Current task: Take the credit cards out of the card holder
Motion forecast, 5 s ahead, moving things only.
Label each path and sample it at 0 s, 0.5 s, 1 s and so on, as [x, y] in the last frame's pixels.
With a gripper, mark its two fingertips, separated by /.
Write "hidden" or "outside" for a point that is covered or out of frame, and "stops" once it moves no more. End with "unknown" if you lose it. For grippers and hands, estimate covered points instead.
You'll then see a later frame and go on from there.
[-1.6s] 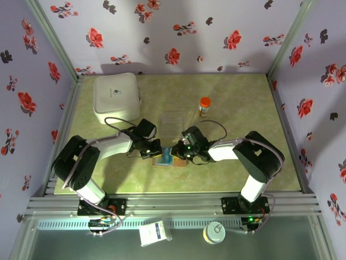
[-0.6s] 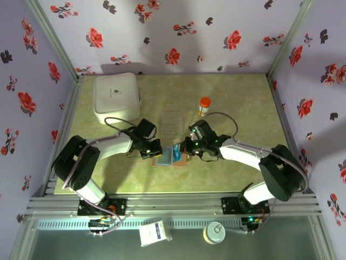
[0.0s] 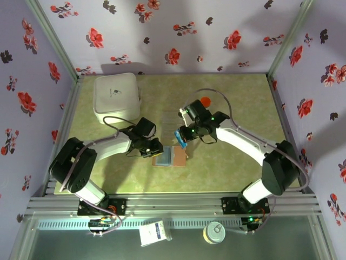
blue credit card: [181, 139] [177, 127] [174, 120] [172, 127] [172, 132] stops
robot's left gripper: [160, 153]/[162, 152] [152, 146]/[154, 145] [142, 143]/[145, 142] [142, 145]/[144, 143] [142, 146]/[145, 144] [143, 145]/[145, 143] [145, 140]/[147, 139] [153, 133]/[155, 131] [159, 135]/[161, 134] [161, 135]/[163, 134] [163, 133]/[165, 132]
robot's right gripper: [182, 135]/[182, 135] [178, 123]/[178, 123] [172, 118]/[172, 118] [171, 125]/[171, 125] [171, 130]/[171, 130] [171, 130]/[171, 130] [171, 129]/[172, 126] [178, 125]/[180, 122] [184, 129]/[187, 126] [182, 134]/[185, 131] [183, 138]/[190, 134]

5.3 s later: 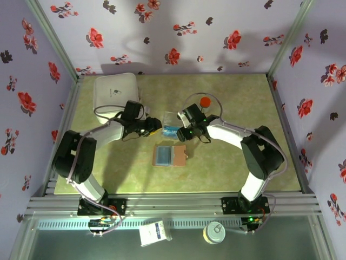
robot's left gripper: [158, 130]/[162, 127] [153, 127]/[158, 125] [154, 135]/[158, 133] [156, 147]/[157, 146] [155, 155]/[155, 155] [154, 157]/[154, 157] [155, 156]/[155, 156] [154, 156]/[154, 156] [154, 156]/[154, 156] [155, 151]/[155, 151] [159, 151]/[162, 149]
robot's right gripper: [181, 136]/[188, 132] [182, 134]/[189, 131] [182, 133]/[190, 130] [168, 137]/[174, 136] [163, 147]/[170, 148] [161, 153]/[167, 154] [162, 153]/[167, 154] [166, 153]/[170, 154] [169, 154]/[173, 155] stops

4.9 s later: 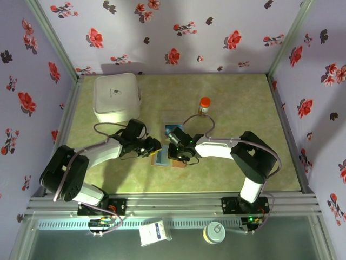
robot's left gripper: [158, 150]/[161, 148] [162, 154]/[165, 152] [169, 150]/[173, 147] [179, 155]/[185, 152] [178, 154]/[184, 151] [167, 144]/[172, 141] [157, 151]/[160, 149] [158, 153]/[160, 151] stops
robot's right gripper: [171, 155]/[173, 156] [171, 155]/[173, 156] [180, 151]/[185, 152] [193, 154]/[198, 155] [192, 153]/[198, 154] [183, 148]/[188, 149] [168, 147]/[172, 148] [164, 149]/[168, 150] [165, 152]/[170, 153] [166, 153]/[169, 153] [168, 153]/[173, 154]

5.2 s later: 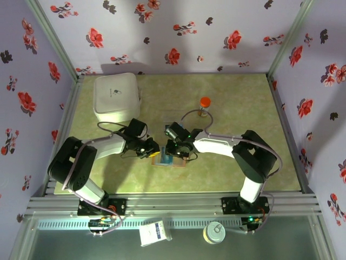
blue credit card: [167, 155] [167, 155] [167, 155] [167, 155] [167, 155] [167, 155] [167, 155] [167, 155] [170, 155] [174, 151] [177, 146]
robot's right gripper: [169, 152]/[173, 153] [170, 153]/[175, 154] [172, 154]/[176, 155] [170, 153]/[173, 154] [170, 153]/[174, 154] [172, 153]/[175, 154] [171, 154]/[173, 155] [171, 154]/[172, 154] [174, 152]/[175, 152] [177, 149]/[177, 149] [178, 144]/[178, 144]

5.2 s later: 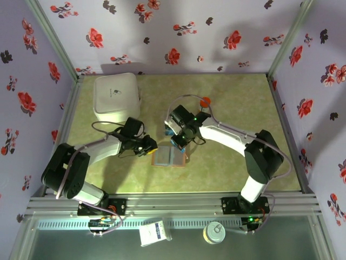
blue credit card: [178, 145] [175, 134] [174, 127] [174, 126] [174, 128] stops
robot's left gripper: [155, 149]/[157, 148] [152, 148]/[154, 147] [149, 147]/[152, 146] [149, 148]/[151, 146] [148, 149]/[151, 147] [149, 150]/[151, 148] [150, 149]/[152, 147] [152, 148]/[154, 146] [157, 149]/[159, 148] [156, 153]/[159, 151] [155, 157]/[159, 155]
robot's right gripper: [178, 143]/[178, 142] [174, 131]/[174, 131] [171, 122]/[171, 122] [174, 122]/[174, 122] [173, 125]/[173, 124] [172, 125]/[173, 124] [169, 123]/[171, 121] [173, 121]/[175, 120] [171, 130]/[174, 130] [168, 138]/[171, 139] [168, 140]/[172, 140]

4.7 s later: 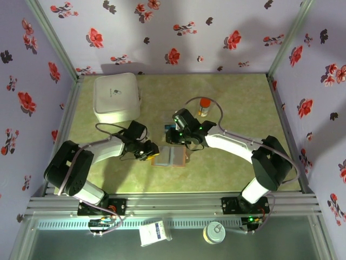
robot's right gripper: [168, 139]/[171, 139] [167, 140]/[171, 141] [166, 145]/[168, 145] [164, 149]/[167, 149] [163, 152]/[167, 153] [164, 154]/[168, 154] [167, 156]/[171, 156] stops

